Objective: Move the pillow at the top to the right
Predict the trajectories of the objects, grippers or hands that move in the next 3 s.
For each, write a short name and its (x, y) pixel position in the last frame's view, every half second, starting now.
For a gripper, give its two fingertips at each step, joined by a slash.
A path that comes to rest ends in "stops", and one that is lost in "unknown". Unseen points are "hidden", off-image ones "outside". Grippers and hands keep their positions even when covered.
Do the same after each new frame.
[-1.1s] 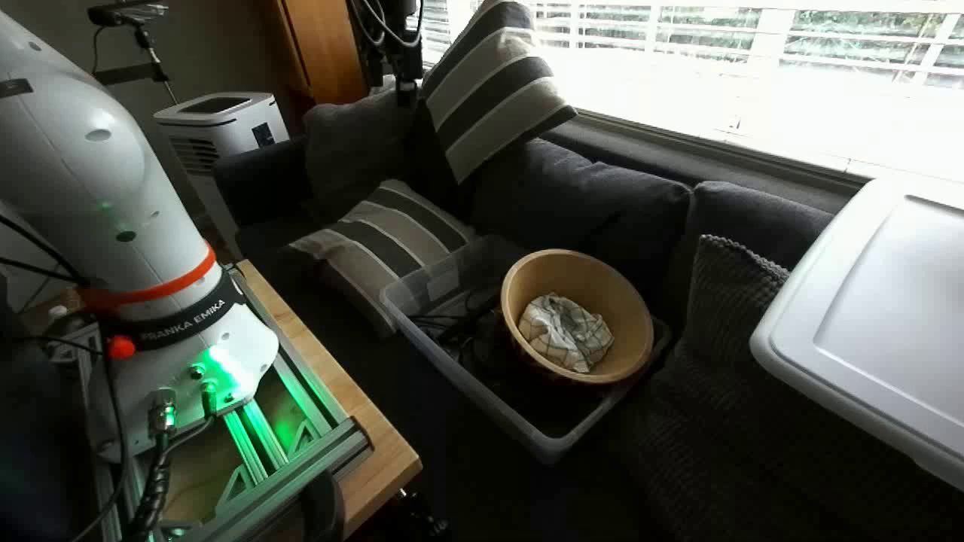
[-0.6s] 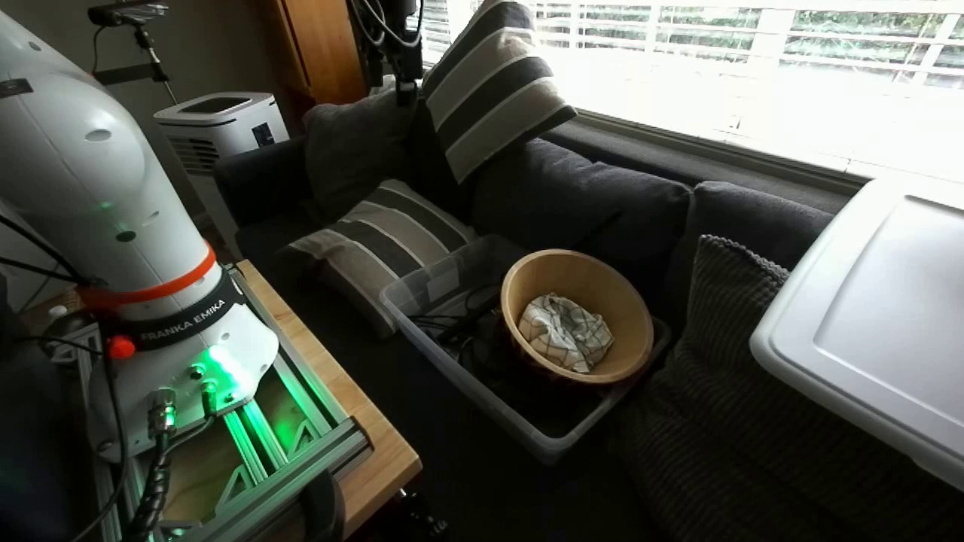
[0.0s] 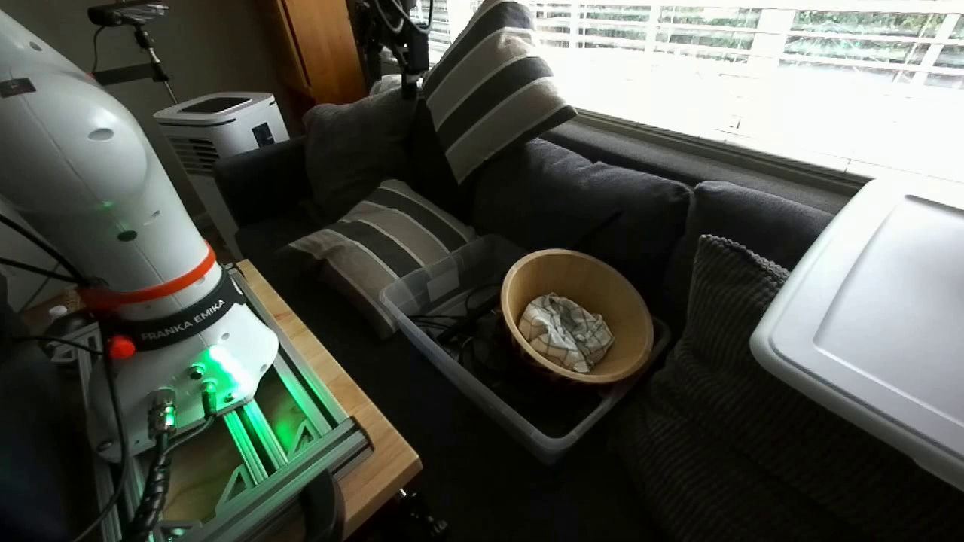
gripper: (409, 99)/(377, 83) (463, 70)/(418, 62) (525, 76)/(480, 75) (550, 75)/(509, 77) (551, 73)/(510, 75) (550, 73)/(510, 75) (559, 81)/(524, 87)

